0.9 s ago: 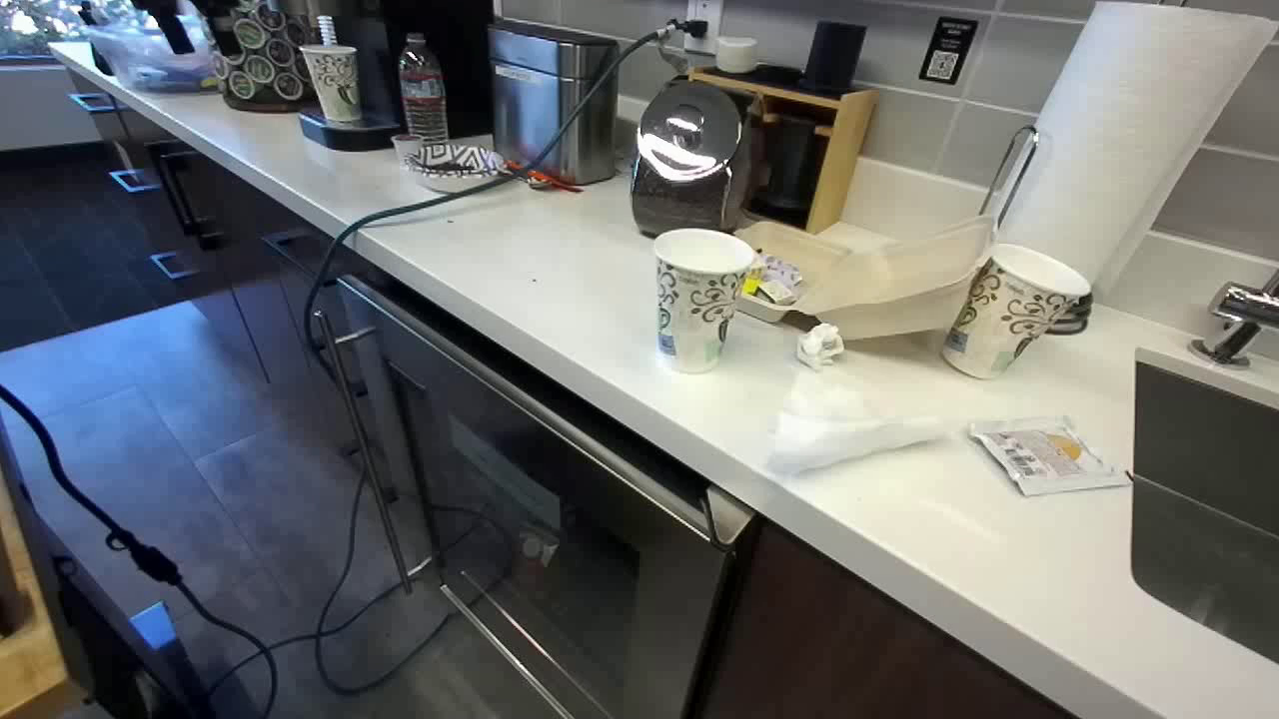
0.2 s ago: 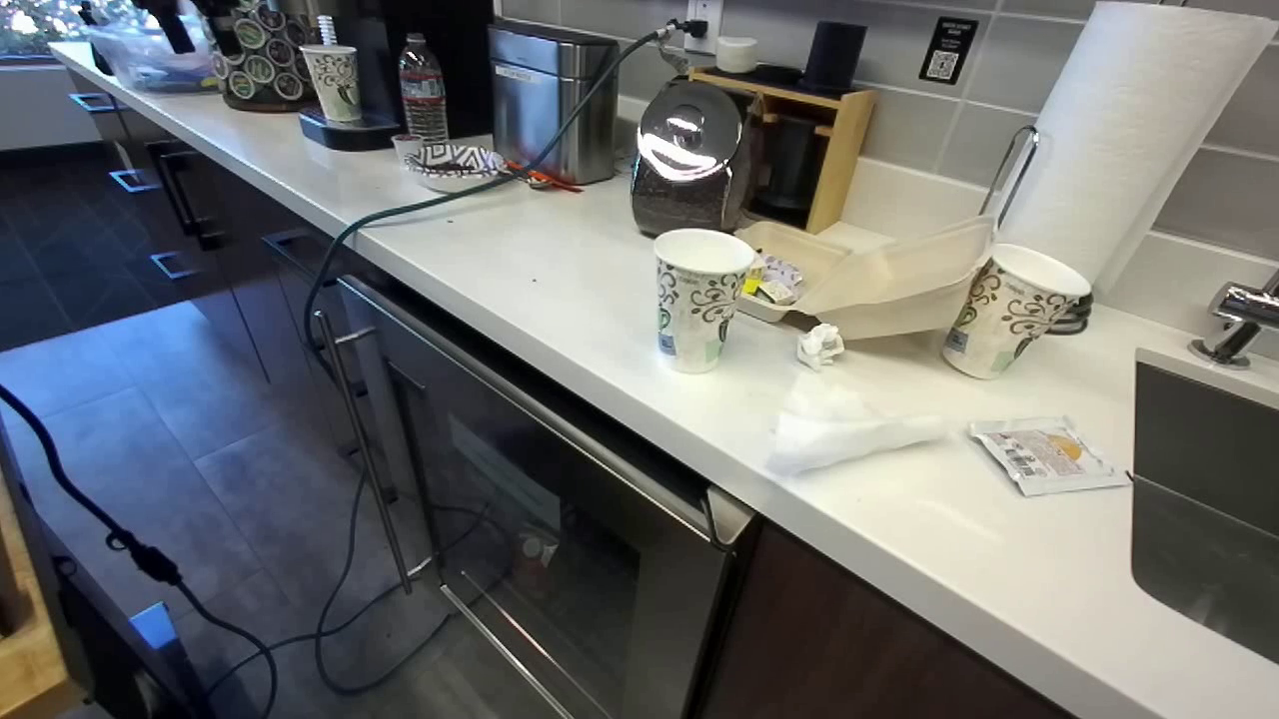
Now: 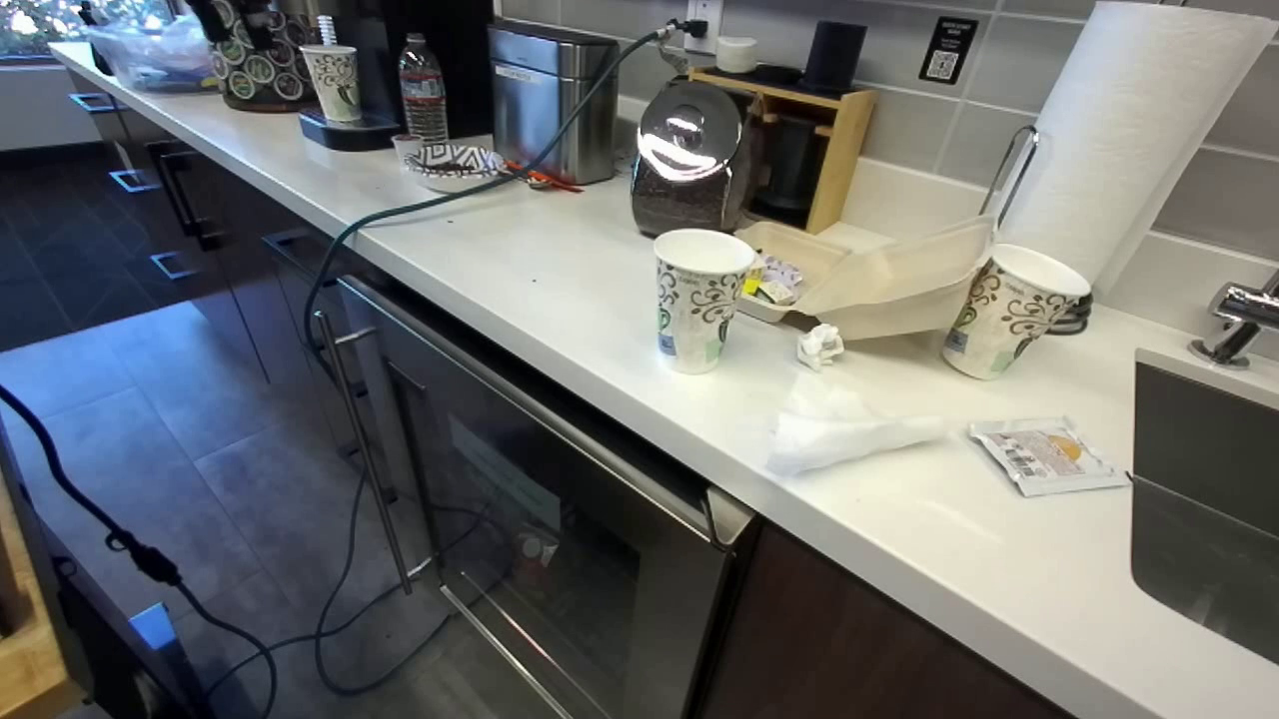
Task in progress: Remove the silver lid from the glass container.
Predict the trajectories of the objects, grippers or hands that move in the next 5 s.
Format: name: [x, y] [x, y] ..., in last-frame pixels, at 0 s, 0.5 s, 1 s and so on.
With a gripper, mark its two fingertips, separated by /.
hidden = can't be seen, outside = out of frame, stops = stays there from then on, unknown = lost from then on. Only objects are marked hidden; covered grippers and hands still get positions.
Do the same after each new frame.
black robot gripper: [218, 40]/[264, 48] outside outside outside [582, 28]/[574, 6] [640, 105]/[630, 75] [665, 127]/[667, 94] [667, 130]/[677, 97] [665, 134]/[681, 102] [664, 140]/[684, 108] [675, 138]/[690, 116]

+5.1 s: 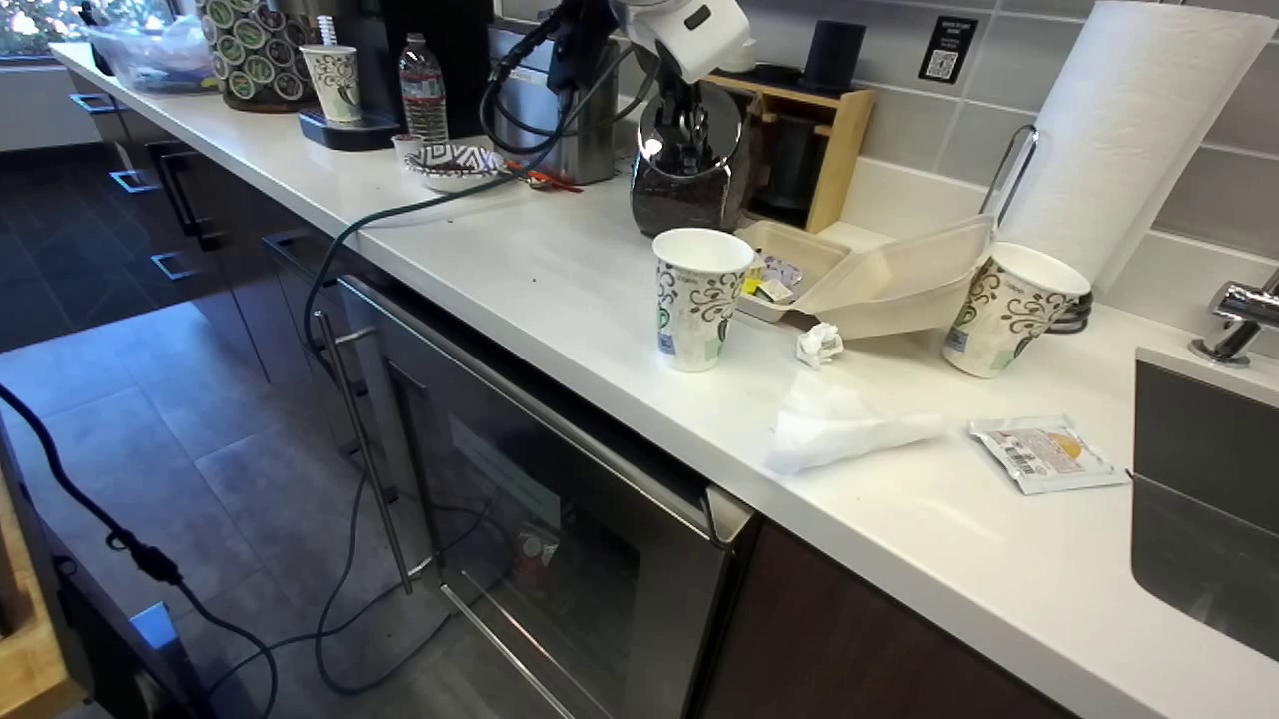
silver lid: [690, 132] [692, 130] [701, 116] [662, 94] [595, 79] [536, 70] [476, 61] [449, 60] [446, 64] [446, 95] [444, 119]
black robot gripper: [677, 138]/[691, 118] [682, 135]/[693, 122] [692, 121]/[702, 111] [655, 101]/[665, 91] [591, 87]/[601, 77] [534, 78]/[544, 68] [477, 69]/[487, 59] [448, 68]/[458, 58] [440, 72]/[450, 62] [440, 97]/[450, 87] [440, 119]/[450, 109]

